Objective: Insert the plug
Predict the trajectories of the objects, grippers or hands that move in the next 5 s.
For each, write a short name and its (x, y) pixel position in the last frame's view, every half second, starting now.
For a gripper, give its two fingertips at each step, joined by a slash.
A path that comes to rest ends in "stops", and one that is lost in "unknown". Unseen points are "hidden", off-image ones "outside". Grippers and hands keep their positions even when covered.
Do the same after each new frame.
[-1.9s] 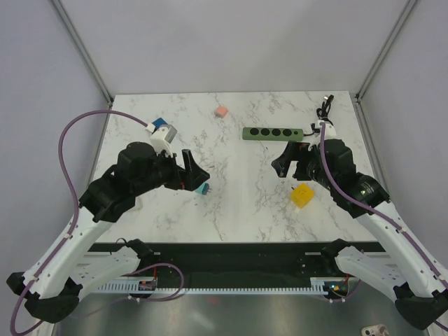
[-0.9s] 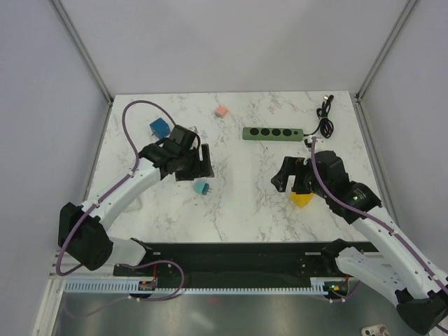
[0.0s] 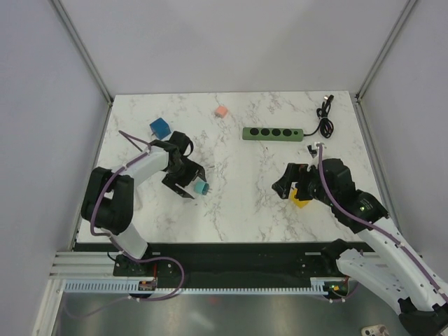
small teal plug: (202, 188) (202, 188) (202, 188) (208, 177) (232, 192) (236, 196) stops
robot's left gripper: (193, 197)/(204, 181) (196, 195)/(207, 180) (199, 194)/(207, 185) (205, 180)/(215, 175) (228, 190)/(236, 194) (234, 195)/(241, 202) (236, 196)/(242, 204) (234, 198)/(241, 205) stops
robot's right gripper: (273, 185)/(295, 184) (273, 186)/(295, 185) (272, 186)/(294, 185) (267, 191)/(287, 191) (259, 180)/(272, 179) (247, 181)/(256, 183) (235, 190)/(245, 191) (233, 196)/(240, 196) stops

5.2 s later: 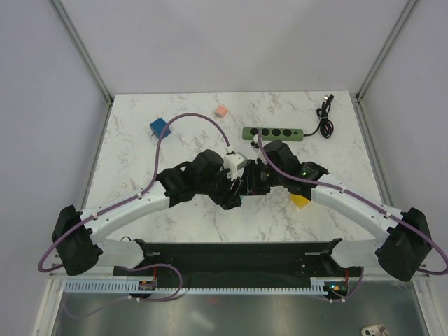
small teal plug: (238, 196) (244, 190) (262, 178) (281, 165) (283, 158) (278, 165) (276, 171) (276, 171) (278, 171) (284, 170) (290, 165)
green power strip: (273, 134) (273, 134) (273, 134) (273, 134) (273, 134) (273, 134) (273, 134) (273, 134) (273, 134) (278, 143) (284, 152)
robot's left gripper: (232, 195)/(241, 203) (230, 191)/(243, 204) (224, 188)/(238, 200) (221, 176)/(236, 182) (205, 151)/(220, 147) (233, 110)/(236, 110) (247, 109)/(247, 109) (246, 117)/(246, 117) (247, 127)/(247, 127) (251, 142)/(251, 142) (262, 162)/(262, 162)
robot's right gripper: (234, 193)/(240, 193) (241, 185)/(247, 185) (270, 175)/(277, 177) (281, 163)/(288, 165) (289, 144)/(296, 147) (279, 160)/(286, 162) (277, 167)/(283, 168) (277, 166)/(283, 168) (279, 166)/(285, 167) (286, 165)/(292, 167) (290, 164)/(297, 165)

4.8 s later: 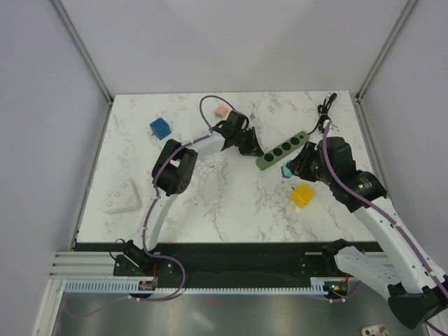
small teal plug: (288, 169) (295, 157) hidden hidden hidden hidden hidden (295, 137) hidden hidden hidden
robot's left gripper: (263, 156)/(263, 156) (257, 171)/(257, 170) (228, 155)/(247, 154) (207, 168)/(228, 172) (206, 169)/(226, 173) stops
robot's right gripper: (289, 165)/(296, 166) (295, 150)/(302, 153) (297, 132)/(303, 135) (297, 126)/(303, 129) (300, 131)/(306, 134) (300, 132)/(305, 135) (300, 132)/(305, 136) (300, 131)/(305, 135) (299, 132)/(304, 136) (297, 135)/(302, 139) (297, 135)/(301, 140)

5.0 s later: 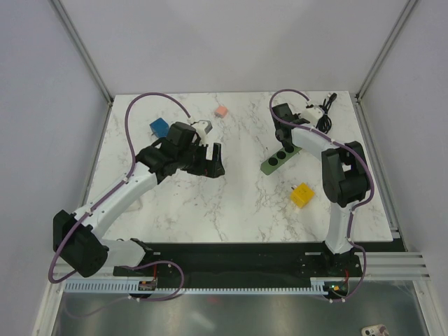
blue cube plug: (160, 128) (160, 128) (160, 128) (160, 128) hidden (160, 128) (160, 128) (162, 129) (181, 136) (204, 143) (218, 164)
robot's left gripper: (203, 167)/(224, 172) (201, 166)/(222, 171) (195, 164)/(217, 168) (170, 161)/(192, 153) (158, 121)/(181, 113) (147, 119)/(167, 113) (152, 127)/(170, 120) (154, 129)/(170, 123) (165, 130)/(177, 127) (198, 140)/(211, 139) (212, 163)/(224, 162)
robot's right gripper: (297, 135)/(301, 140) (297, 134)/(302, 139) (289, 121)/(310, 134) (283, 153)/(305, 160) (271, 157)/(291, 163) (269, 157)/(288, 162) (272, 156)/(292, 161) (274, 156)/(294, 160) (274, 154)/(294, 159) (274, 157)/(292, 162) (271, 162)/(288, 169)

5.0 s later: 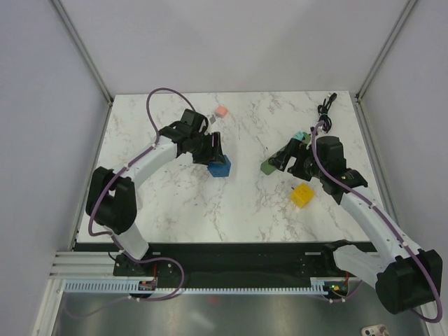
blue cube plug: (219, 166) (201, 165) (189, 165) (194, 161) (212, 157) (220, 154) (224, 154) (222, 153) (223, 144) (225, 141) (228, 140)
robot's left gripper: (212, 163)/(224, 162) (194, 163)/(207, 159) (179, 163)/(193, 158) (184, 159)/(198, 154) (203, 160)/(216, 159) (209, 151)/(220, 153) (215, 152)/(225, 155) (213, 152)/(223, 154) (213, 142)/(225, 147) (217, 138)/(230, 145) (219, 140)/(232, 147)
robot's right gripper: (270, 162)/(288, 169) (262, 163)/(279, 167) (253, 170)/(271, 172) (248, 173)/(266, 171) (243, 156)/(259, 165) (240, 151)/(256, 159) (230, 144)/(248, 152) (225, 143)/(242, 153) (229, 133)/(238, 154) (227, 128)/(232, 150) (225, 134)/(227, 151)

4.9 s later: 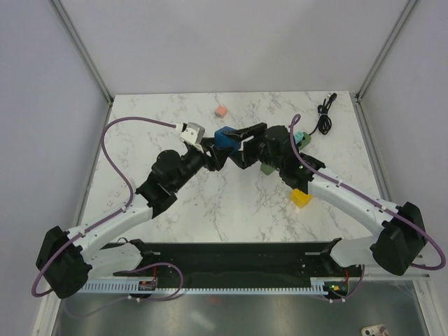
blue cube plug: (227, 140) (234, 140) (264, 136) (277, 147) (282, 151) stops
robot's left gripper: (219, 139)/(232, 146) (215, 141)/(235, 154) (208, 150)/(229, 160) (197, 155)/(217, 159) (192, 159)/(213, 163) (190, 158)/(212, 163) stops
robot's right gripper: (225, 133)/(227, 150) (231, 134)/(236, 149) (259, 129)/(276, 131) (278, 153)/(291, 142) (284, 157)/(294, 148) stops

